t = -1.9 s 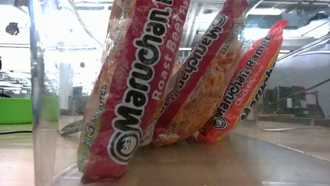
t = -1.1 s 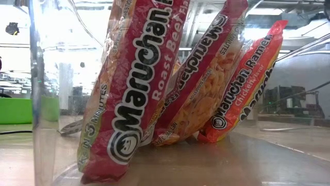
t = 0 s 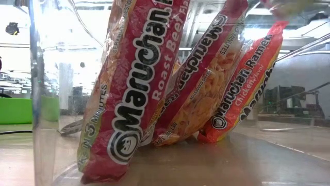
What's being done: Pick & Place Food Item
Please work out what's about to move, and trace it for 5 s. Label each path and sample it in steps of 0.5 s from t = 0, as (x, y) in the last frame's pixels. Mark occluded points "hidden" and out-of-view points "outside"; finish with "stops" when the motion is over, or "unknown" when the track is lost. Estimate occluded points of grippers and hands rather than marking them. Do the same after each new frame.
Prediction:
dark red roast beef ramen packet: (136, 81) (138, 81) (138, 81) (134, 81) (136, 81) (144, 79) (143, 78) (145, 78) (145, 78) (140, 78) (127, 77)
yellow lime chili shrimp ramen packet: (289, 4) (286, 5) (263, 2) (233, 6) (247, 15) (273, 34) (268, 28) (271, 32) (271, 32) (262, 29) (242, 23)

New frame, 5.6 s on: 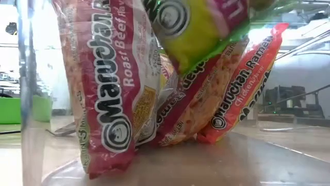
yellow lime chili shrimp ramen packet: (217, 15) (229, 39) (237, 61) (241, 70) stops

